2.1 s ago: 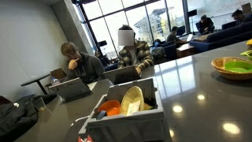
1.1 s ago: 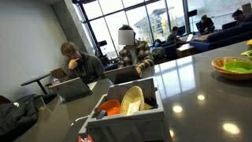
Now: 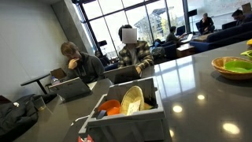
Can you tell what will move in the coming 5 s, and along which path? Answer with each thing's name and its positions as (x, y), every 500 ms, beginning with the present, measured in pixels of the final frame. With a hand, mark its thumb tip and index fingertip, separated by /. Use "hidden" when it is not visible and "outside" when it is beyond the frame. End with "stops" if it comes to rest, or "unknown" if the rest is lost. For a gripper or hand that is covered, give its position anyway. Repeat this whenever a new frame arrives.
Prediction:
hand on the right: (136, 69)/(138, 73) (136, 69)/(138, 73) (136, 69)/(138, 73) (136, 69)/(138, 73) (135, 68)/(135, 70) (133, 65)/(131, 66) (143, 67)/(142, 68) (150, 65)/(149, 67) (154, 64)/(153, 66) stops

